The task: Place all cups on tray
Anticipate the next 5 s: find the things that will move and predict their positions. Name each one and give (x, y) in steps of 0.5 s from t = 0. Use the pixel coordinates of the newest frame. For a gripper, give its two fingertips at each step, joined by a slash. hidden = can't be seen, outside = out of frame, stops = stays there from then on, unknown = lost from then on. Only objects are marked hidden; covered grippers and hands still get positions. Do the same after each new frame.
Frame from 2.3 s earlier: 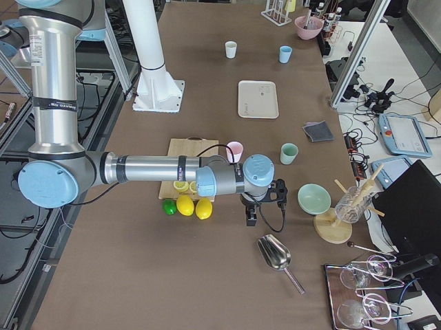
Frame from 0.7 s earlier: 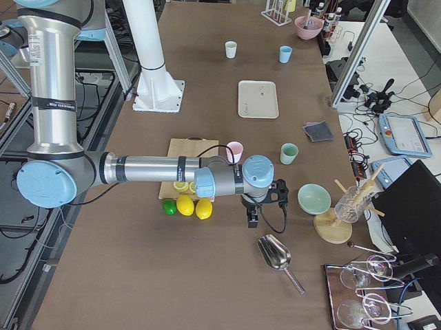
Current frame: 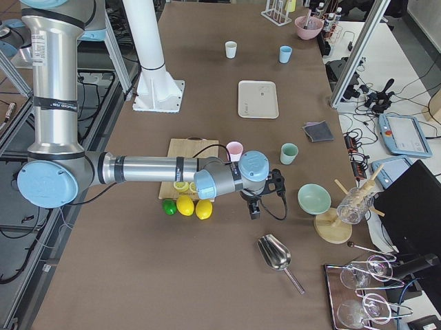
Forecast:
pink cup: (234, 152) (234, 152) (234, 152) (234, 152) hidden hidden hidden hidden hidden (249, 106) (249, 105)
robot's left gripper: outside outside outside outside outside outside outside (242, 3)/(242, 8) (238, 20)/(237, 26) (233, 33)/(232, 38) (231, 39)/(230, 43)
robot's right gripper: (247, 190)/(253, 212) (242, 169)/(250, 189) (235, 150)/(241, 169) (232, 147)/(236, 165) (233, 150)/(236, 166) (235, 154)/(237, 166) (233, 153)/(233, 154) (241, 132)/(241, 132) (245, 113)/(245, 113) stops

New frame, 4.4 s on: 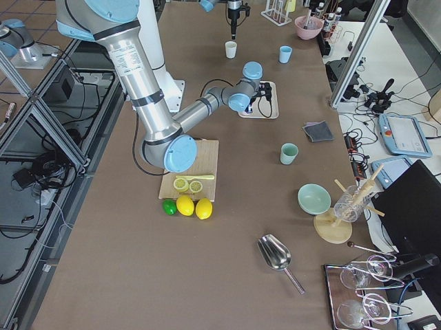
green cup: (289, 153) (289, 153) (289, 153) (289, 153) (289, 153) (289, 153) (289, 153) (289, 153) (289, 153) (288, 142) (287, 131)
cream white cup: (231, 49) (231, 50) (231, 51) (238, 60) (248, 71) (253, 78) (253, 81) stops
robot's left gripper: (234, 31)/(233, 36) (231, 38)/(230, 43) (231, 43)/(231, 43) (239, 51)/(239, 51) (249, 63)/(249, 63) (252, 74)/(252, 74) (252, 73)/(254, 78) (252, 71)/(255, 79) (253, 68)/(255, 76) (266, 42)/(266, 50) (276, 34)/(277, 42)
robot's right gripper: (247, 110)/(247, 110) (246, 109)/(247, 110) (247, 110)/(247, 110) (251, 99)/(252, 107) (262, 105)/(264, 120) (272, 129)/(274, 145) (281, 146)/(282, 162) (288, 150)/(289, 163) (286, 153)/(287, 164) (285, 157)/(285, 158) (287, 137)/(287, 138)

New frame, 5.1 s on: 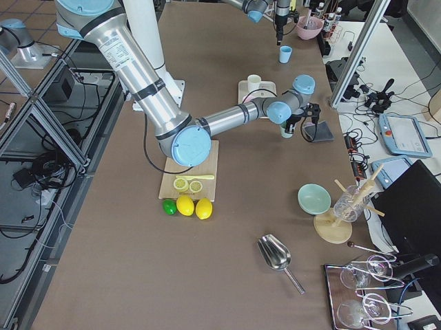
green cup: (287, 129) (275, 114) (267, 104) (266, 103) hidden hidden hidden hidden (266, 103) stops
blue cup: (285, 54) (285, 54) (285, 54) hidden hidden hidden hidden (269, 85) stops
robot's left gripper: (278, 35)/(278, 42) (282, 38)/(283, 45) (285, 39)/(287, 46) (285, 44)/(286, 49) (286, 49)/(286, 49) (283, 65)/(283, 65) (271, 78)/(271, 78) (268, 73)/(269, 77) (271, 46)/(272, 53) (271, 6)/(269, 14) outside
robot's right gripper: (286, 131)/(286, 131) (274, 112)/(274, 112) (265, 107)/(265, 107) (269, 98)/(269, 106) (279, 93)/(278, 108) (283, 107)/(283, 122) (281, 121)/(283, 137) (281, 122)/(283, 138) (284, 127)/(286, 144) (292, 151)/(297, 170) (282, 187)/(289, 209)

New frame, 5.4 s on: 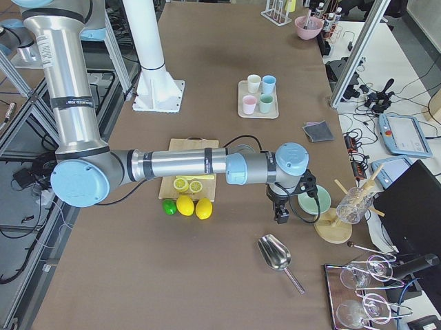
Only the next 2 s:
robot's right gripper: (270, 195)/(277, 218) (261, 194)/(267, 218) (257, 191)/(262, 214) (251, 188)/(257, 211) (245, 189)/(251, 212)

